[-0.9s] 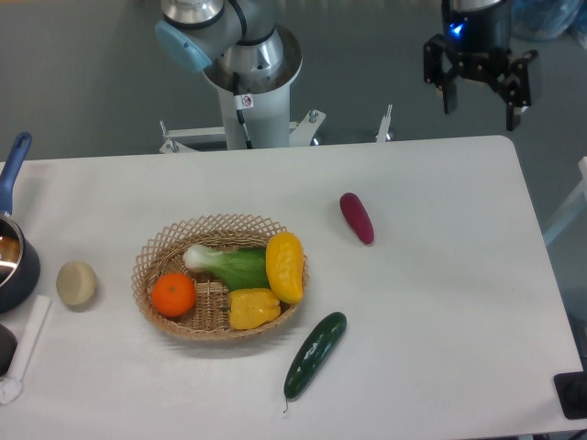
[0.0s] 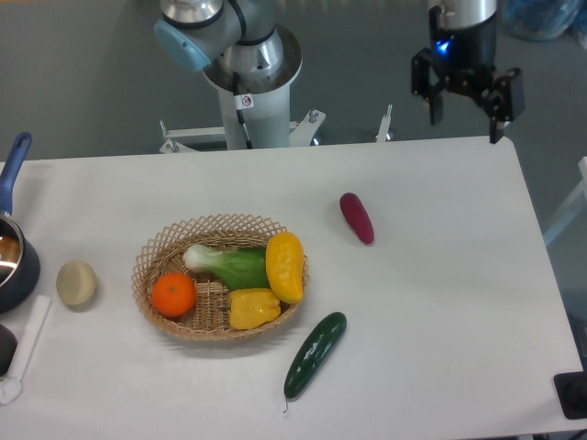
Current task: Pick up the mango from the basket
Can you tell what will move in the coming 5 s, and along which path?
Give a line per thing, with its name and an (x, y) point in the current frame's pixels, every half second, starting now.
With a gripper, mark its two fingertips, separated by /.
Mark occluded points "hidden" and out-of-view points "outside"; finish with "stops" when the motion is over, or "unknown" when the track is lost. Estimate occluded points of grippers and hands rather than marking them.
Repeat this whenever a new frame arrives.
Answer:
gripper: (499, 133)/(443, 117) (457, 172)/(399, 158) (425, 211)/(364, 199) (389, 256)/(328, 246) (362, 268)/(307, 263) (345, 265)/(294, 260) (324, 277)/(274, 268) (316, 281)/(268, 271) (317, 282)/(269, 272) (317, 281)/(269, 271) (312, 281)/(270, 271)

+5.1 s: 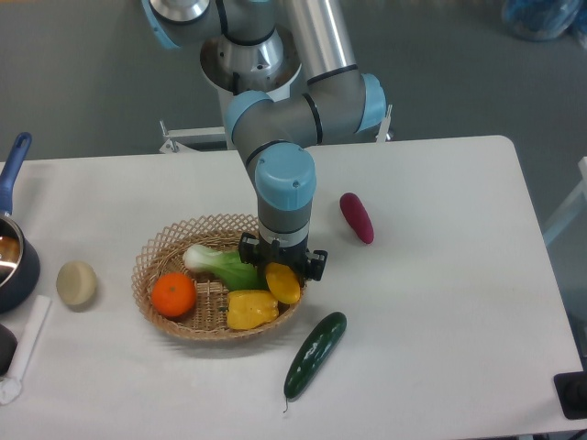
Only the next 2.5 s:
yellow mango: (283, 269) (282, 270) (300, 276) (341, 276) (399, 259) (437, 247)
gripper: (312, 281)/(271, 272) (306, 280)/(275, 273) (315, 280)/(282, 271) (379, 290)/(341, 279) (461, 263)/(421, 253) (465, 254)/(425, 244)

